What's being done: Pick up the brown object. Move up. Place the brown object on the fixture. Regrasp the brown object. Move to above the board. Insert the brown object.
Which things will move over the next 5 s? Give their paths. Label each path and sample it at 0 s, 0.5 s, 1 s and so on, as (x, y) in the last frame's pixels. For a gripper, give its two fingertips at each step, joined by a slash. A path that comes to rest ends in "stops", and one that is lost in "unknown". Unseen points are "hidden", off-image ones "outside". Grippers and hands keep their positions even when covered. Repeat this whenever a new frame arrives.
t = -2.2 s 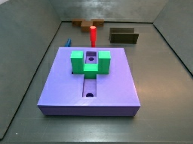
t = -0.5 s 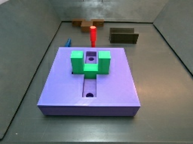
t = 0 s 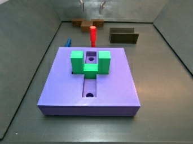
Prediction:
brown T-shaped block: (87, 24) (87, 24) (87, 24) (87, 24) (87, 24) (88, 24) (88, 23) (88, 23) (90, 19) (92, 14) (94, 9)
gripper: (100, 13)/(83, 11) (97, 19)/(81, 17) (96, 23)/(81, 22) (95, 27)/(80, 25) (94, 30)/(79, 28) (91, 29)/(84, 28) (91, 27)/(84, 26) (91, 27)/(84, 26) (91, 21)/(84, 21) (92, 15)/(85, 15) (95, 10)/(87, 10)

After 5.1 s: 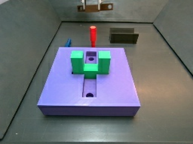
brown T-shaped block: (94, 8) (101, 6) (108, 4) (112, 5) (115, 9) (119, 14) (123, 18) (129, 21) (130, 24) (128, 26) (127, 28)
gripper: (96, 9)/(88, 9) (101, 3)/(94, 3) outside outside outside (121, 10)/(112, 9) (130, 16)/(120, 15) (134, 18)/(124, 18) (136, 20)/(126, 21) (134, 22)/(125, 23) (132, 27)/(123, 27)

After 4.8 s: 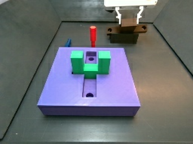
brown T-shaped block: (128, 27) (127, 29) (124, 30) stops
gripper: (133, 24)/(124, 25) (132, 28)/(123, 28) (139, 24)/(119, 24) (147, 5)/(124, 7) outside/(131, 1) outside outside (146, 8)/(123, 5) (139, 11)/(118, 12) (140, 17)/(120, 19) (144, 19)/(123, 21)

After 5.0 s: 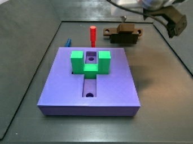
brown T-shaped block: (124, 30) (124, 30) (124, 30) (124, 30) (124, 30) (124, 30) (124, 30) (123, 30) (122, 29) (121, 29) (124, 9)
gripper: (144, 19)/(123, 21) (141, 24)/(121, 24) (137, 24)/(117, 24) (135, 26)/(116, 26) (135, 29)/(117, 28) (135, 30)/(117, 28) (135, 30)/(116, 28) (129, 29)/(120, 28) (128, 28)/(120, 27) (128, 28)/(120, 27) (132, 6)/(122, 5)

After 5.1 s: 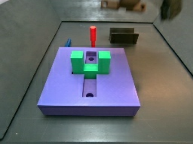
brown T-shaped block: (125, 4) hidden hidden hidden (116, 0) hidden (95, 5) (94, 17) (93, 31) (93, 39) (93, 45)
gripper: outside outside outside outside outside outside outside outside (95, 14)/(85, 9) (92, 26)/(89, 20) (94, 30)/(95, 23)

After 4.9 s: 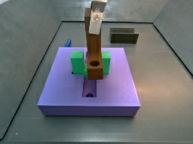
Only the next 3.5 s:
brown T-shaped block: (94, 44) (89, 47) (87, 46) (87, 53) (88, 65) (89, 68) (89, 71) (90, 73)
gripper: (94, 29)/(94, 23) (89, 32)/(91, 24) (87, 30)/(89, 22) (87, 37)/(89, 29) (88, 50)/(89, 42) (89, 53)/(89, 45) (89, 55)/(90, 47) (92, 61)/(93, 52)

